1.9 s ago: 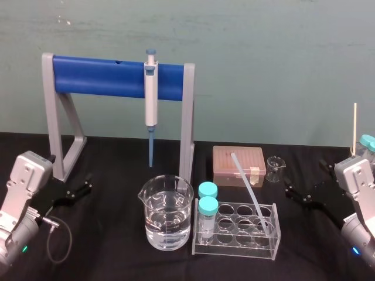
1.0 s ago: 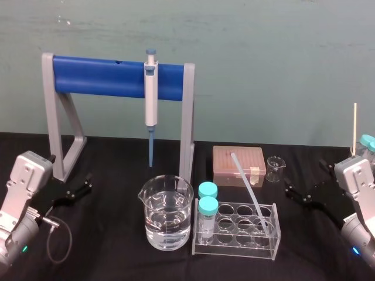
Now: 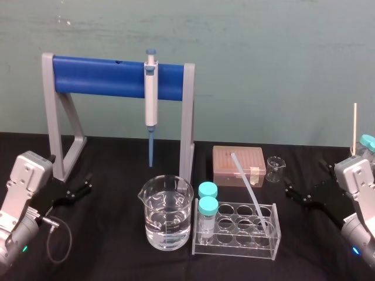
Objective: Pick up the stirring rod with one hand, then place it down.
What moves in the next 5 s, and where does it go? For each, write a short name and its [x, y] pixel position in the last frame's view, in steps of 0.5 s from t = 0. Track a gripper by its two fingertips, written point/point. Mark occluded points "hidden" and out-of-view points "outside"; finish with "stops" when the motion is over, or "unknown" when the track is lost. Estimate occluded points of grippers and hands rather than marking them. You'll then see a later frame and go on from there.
robot's right gripper: [286, 177]/[318, 161] [286, 177]/[318, 161] [281, 168]/[314, 149] [266, 163]/[301, 139] [241, 173]/[270, 148] [232, 167]/[257, 146] [227, 168]/[250, 148] [223, 173]/[245, 154] [224, 174]/[246, 155] [225, 173]/[245, 156] [230, 169]/[240, 160]

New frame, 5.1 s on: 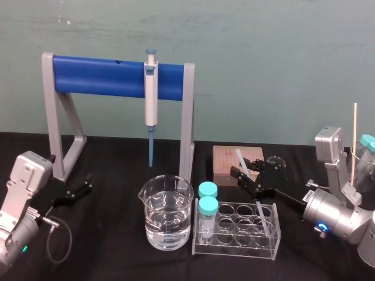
translucent white stirring rod: [253, 193] [253, 195] [253, 195] [251, 179] [251, 165] [262, 158] [272, 152] [278, 148] stops
robot's right gripper: [231, 168]/[239, 161] [236, 166]/[238, 164] [236, 166]/[238, 164] [234, 155]/[236, 153] [232, 133]/[235, 131] [246, 114]/[249, 112] [264, 113]/[267, 112] [269, 119]/[272, 117] stops

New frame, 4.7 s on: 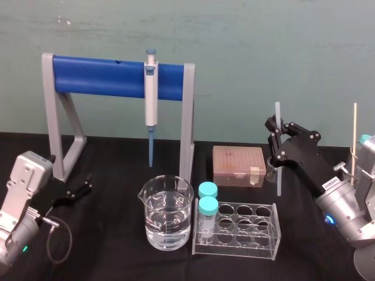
translucent white stirring rod: [278, 149] [278, 149] [278, 149] [278, 149] [278, 149] [276, 148] [270, 150] [262, 158] [258, 164] [257, 169] [257, 171]
robot's right gripper: [269, 118]/[272, 116] [269, 118]/[272, 116] [269, 118]/[272, 116] [269, 118]/[272, 116] [269, 118]/[272, 116] [268, 118]/[271, 116] [258, 118]/[261, 116] [248, 127]/[251, 125] [245, 136]/[247, 134] [244, 141]/[247, 138] [244, 142]/[247, 140]

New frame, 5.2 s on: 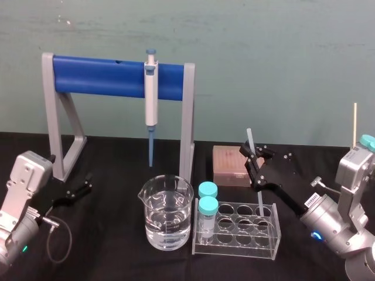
translucent white stirring rod: [255, 173] [252, 179] [251, 185] [252, 187] [252, 187] [252, 193] stops
robot's right gripper: [242, 144]/[245, 142] [238, 151]/[240, 149] [237, 157]/[240, 155] [236, 160]/[239, 158] [237, 159]/[239, 158] [234, 160]/[240, 155] [226, 164]/[245, 149] [223, 167]/[249, 147] [228, 148]/[257, 128] [258, 131]/[291, 117] [275, 158]/[308, 147]

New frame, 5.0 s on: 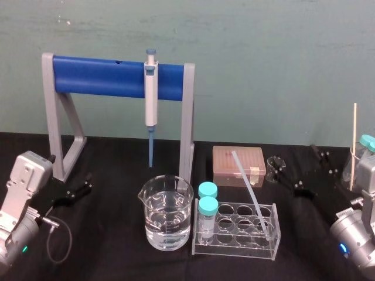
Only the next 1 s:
robot's right gripper: [275, 158]/[308, 147] [272, 167]/[305, 156] [273, 166]/[306, 155]

